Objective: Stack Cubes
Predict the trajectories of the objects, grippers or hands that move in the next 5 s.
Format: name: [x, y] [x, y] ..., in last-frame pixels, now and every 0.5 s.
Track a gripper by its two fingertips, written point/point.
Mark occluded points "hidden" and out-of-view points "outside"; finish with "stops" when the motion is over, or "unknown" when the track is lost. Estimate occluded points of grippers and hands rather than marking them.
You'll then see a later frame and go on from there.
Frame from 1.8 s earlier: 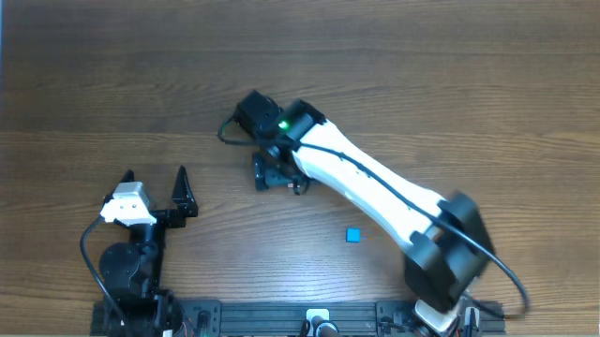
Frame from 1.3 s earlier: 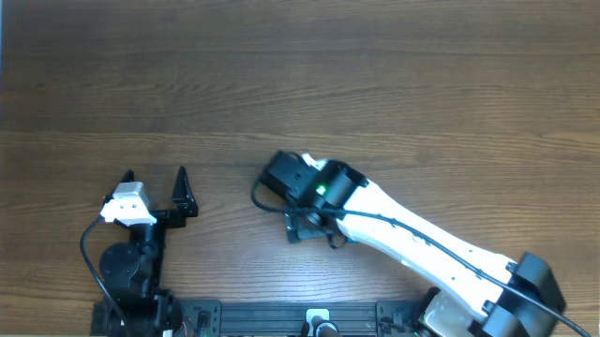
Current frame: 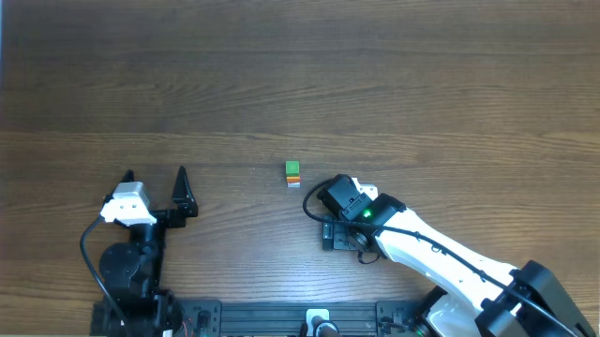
robot's right gripper: [333, 235]/[374, 237] [339, 233]/[370, 234] [345, 233]/[365, 234] [345, 231]/[359, 231] [347, 231]/[356, 231] [342, 217]/[349, 217] [310, 156]/[318, 156] [291, 158]/[299, 157] [288, 159]/[296, 158] stops

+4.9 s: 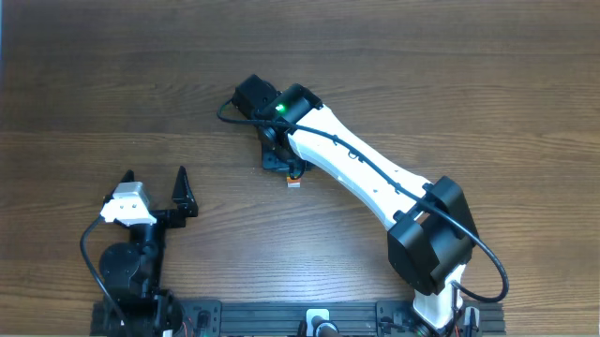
robot's right gripper: [289, 163]/[297, 162] [288, 162]/[295, 161] [286, 163]/[296, 162] [265, 162]/[310, 159] [280, 119]/[330, 111] [378, 135]/[435, 135] [399, 165]/[450, 167] [412, 176]/[462, 178] [407, 179]/[457, 177] [410, 172]/[461, 170] [410, 172]/[461, 171]

